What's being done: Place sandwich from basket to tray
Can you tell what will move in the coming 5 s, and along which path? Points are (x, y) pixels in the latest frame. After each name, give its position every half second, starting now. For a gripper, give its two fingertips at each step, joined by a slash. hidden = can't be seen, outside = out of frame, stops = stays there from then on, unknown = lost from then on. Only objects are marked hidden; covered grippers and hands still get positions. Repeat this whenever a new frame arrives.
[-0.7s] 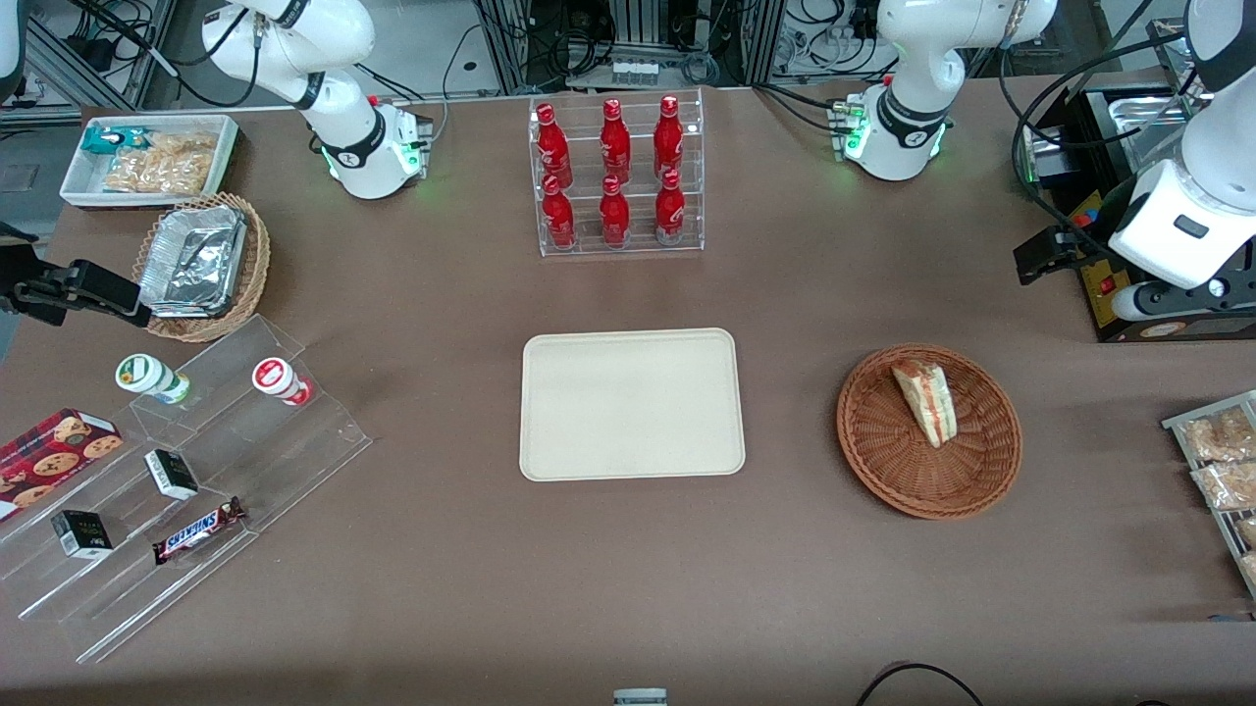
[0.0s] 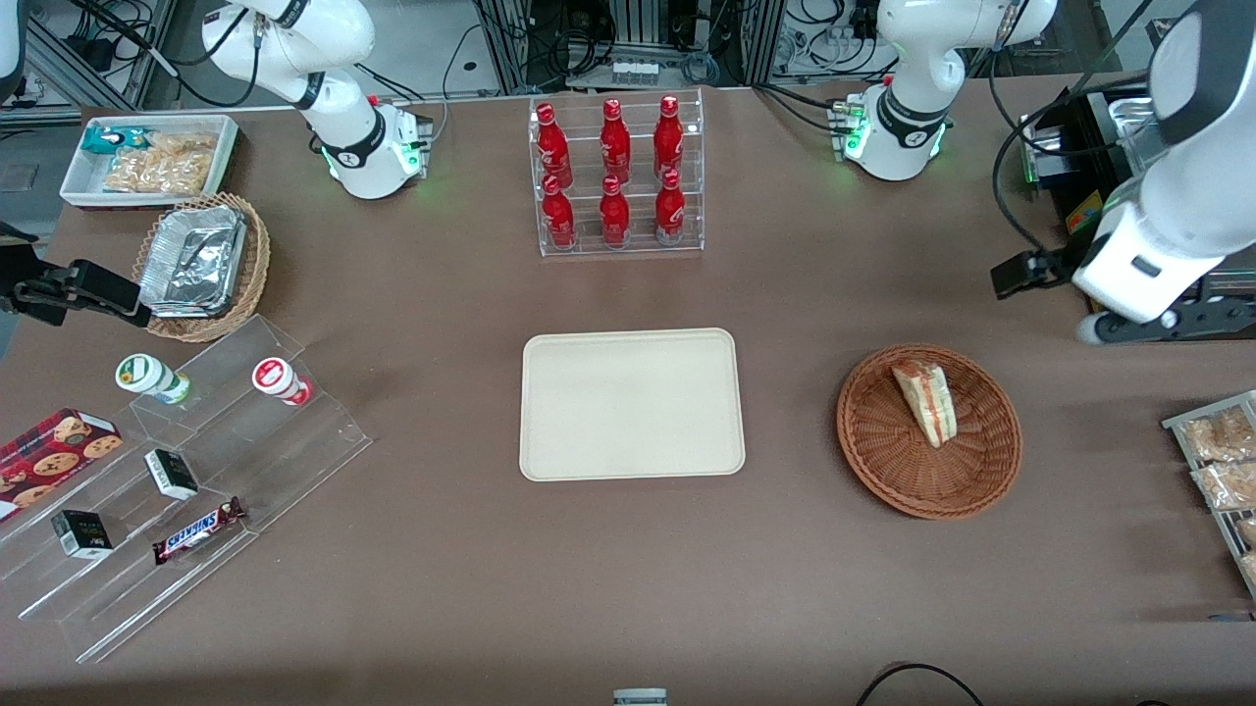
wedge sandwich: (926, 400) (926, 400) (926, 400) (926, 401) (925, 403) (932, 412) (914, 419) (821, 416) (736, 417) (699, 412) (662, 407)
gripper: (1002, 292)/(1079, 281) (942, 345)/(1005, 337) (908, 363)/(964, 357) (903, 367)/(956, 359) (909, 374)/(939, 366) (925, 380)/(930, 379) (929, 385)/(933, 384) (803, 369)/(807, 367) (700, 388)/(705, 386) (658, 378)/(663, 377) (645, 365)/(651, 364)

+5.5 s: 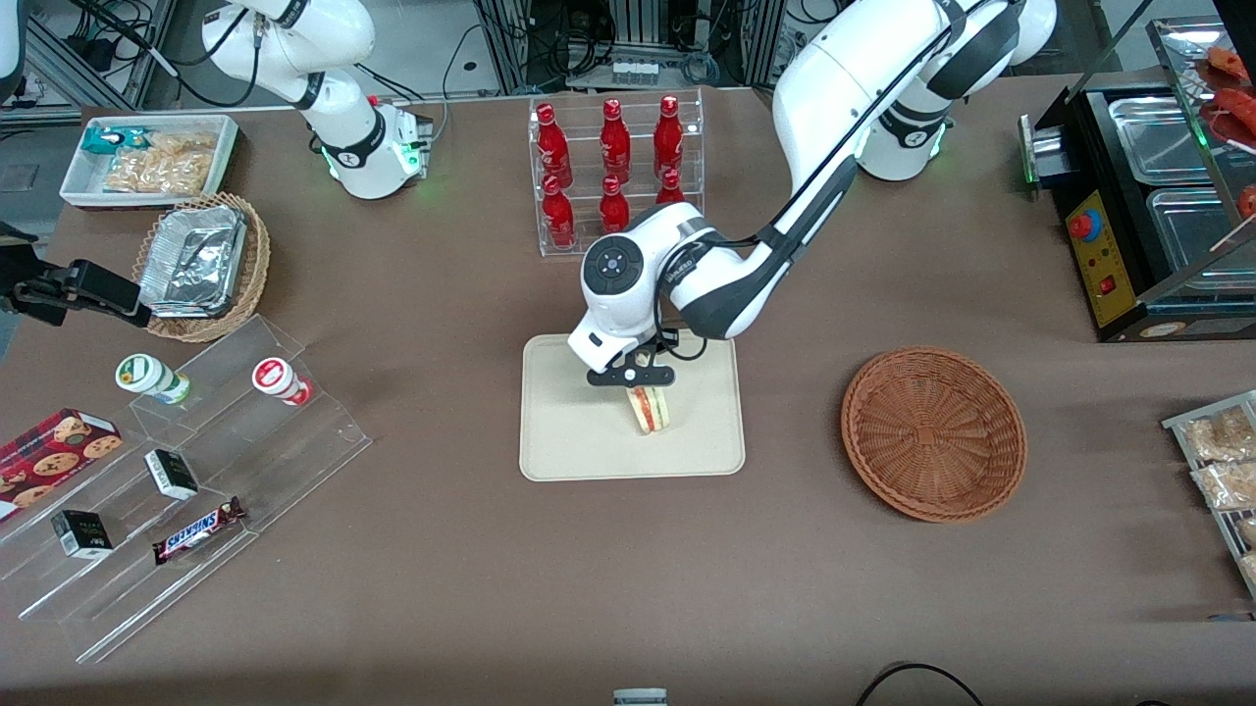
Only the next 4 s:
gripper: (638, 356)/(644, 355) (628, 348)/(642, 348) (613, 348)/(656, 347) (611, 356)/(666, 351) (750, 388)/(816, 368) (922, 365)/(997, 348) (983, 320)/(1064, 305) (1006, 289)/(1088, 280) (1001, 285)/(1083, 278)

